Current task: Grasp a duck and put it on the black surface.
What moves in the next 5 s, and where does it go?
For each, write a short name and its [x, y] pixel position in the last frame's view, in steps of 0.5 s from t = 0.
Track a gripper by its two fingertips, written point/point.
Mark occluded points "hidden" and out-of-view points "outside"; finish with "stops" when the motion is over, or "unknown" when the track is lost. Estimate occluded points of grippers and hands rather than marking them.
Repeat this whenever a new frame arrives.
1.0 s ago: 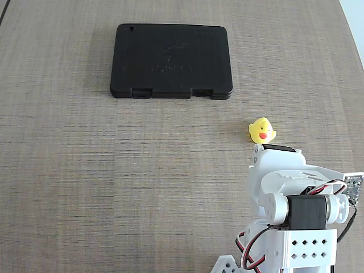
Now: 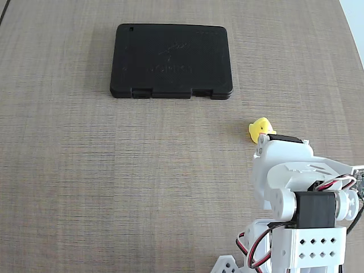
yellow rubber duck: [262, 131] [262, 131] hidden [262, 131] [260, 134] [256, 142] [260, 97] [169, 59] [155, 59] [144, 60] [142, 60]
gripper: [263, 151]/[263, 151] [262, 131]/[262, 131] [256, 141]/[261, 112] [266, 147]/[275, 113] [264, 153]/[271, 123] [259, 145]/[260, 140] [265, 98]/[266, 93] [183, 61]/[182, 56] [173, 61]/[170, 45] [191, 53]/[190, 36] [259, 53]/[261, 31]

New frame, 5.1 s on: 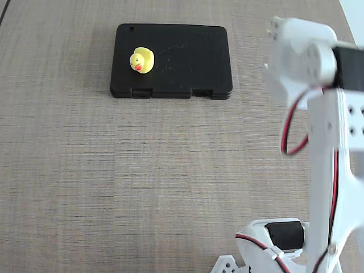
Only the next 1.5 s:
yellow rubber duck: [142, 60] [142, 60] [146, 61] [151, 61]
gripper: [278, 65]/[283, 42] [284, 130]/[285, 129] [270, 157]/[270, 157] [255, 166]/[255, 166]

